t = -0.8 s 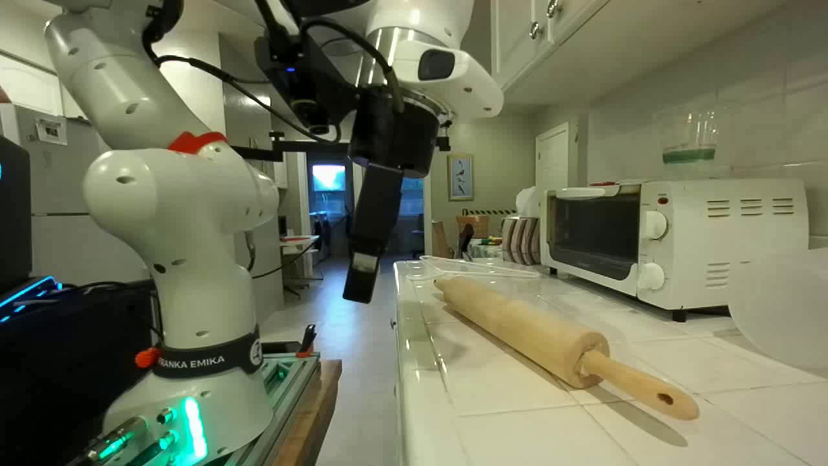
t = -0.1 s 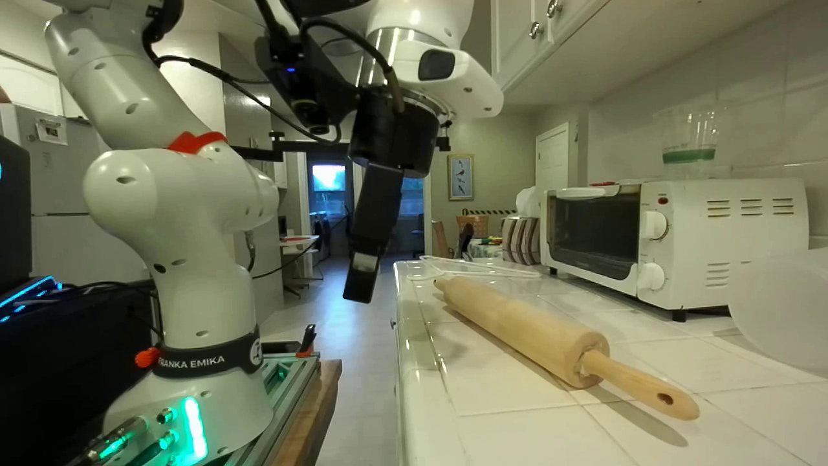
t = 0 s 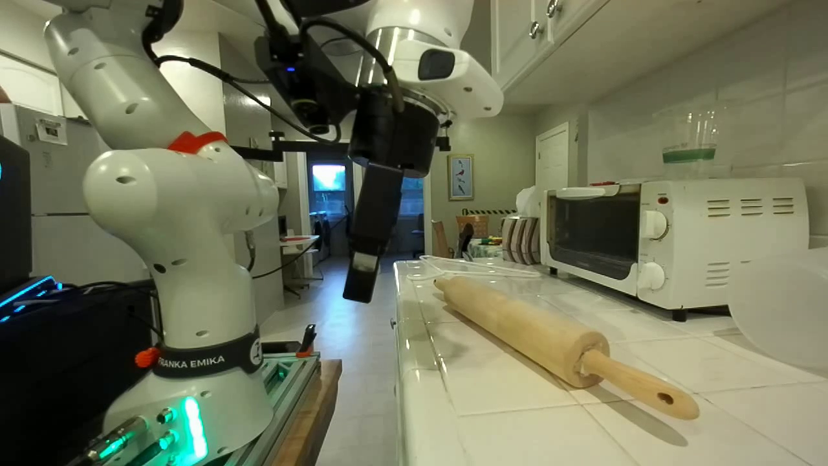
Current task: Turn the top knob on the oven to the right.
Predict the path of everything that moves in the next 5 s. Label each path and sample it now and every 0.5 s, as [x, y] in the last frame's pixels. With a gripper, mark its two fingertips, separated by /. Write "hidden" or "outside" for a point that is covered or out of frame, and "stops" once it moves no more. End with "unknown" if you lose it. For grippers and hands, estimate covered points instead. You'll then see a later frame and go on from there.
gripper: [357, 299]/[362, 283] [418, 259]/[409, 250] [519, 206]/[494, 208] [593, 202]/[557, 203] [593, 201]/[557, 202] [625, 187]/[585, 192] [641, 205]/[609, 203] [631, 209]/[609, 206] [636, 214]/[615, 213] [653, 217]/[629, 217] [659, 224]/[640, 223]

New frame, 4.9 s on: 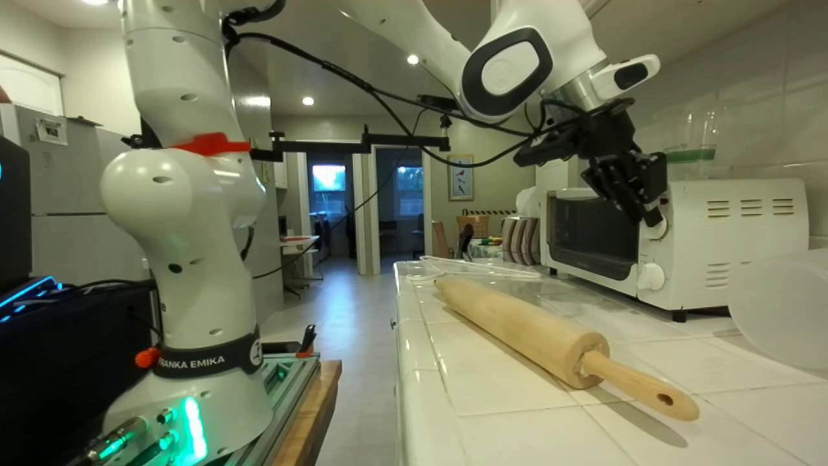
white round oven knob: [655, 225] [655, 225] [655, 225] [653, 225] [649, 224] [645, 224] [640, 224] [635, 224] stops
gripper: [656, 223]/[639, 222] [657, 224]/[643, 223] [653, 224]/[647, 224] [649, 225]/[643, 224] [646, 225]/[640, 223] [642, 226]/[637, 224] [636, 227]/[631, 223] [632, 228]/[628, 223] [628, 228]/[622, 221] [626, 212]/[596, 194] [600, 161]/[560, 162]

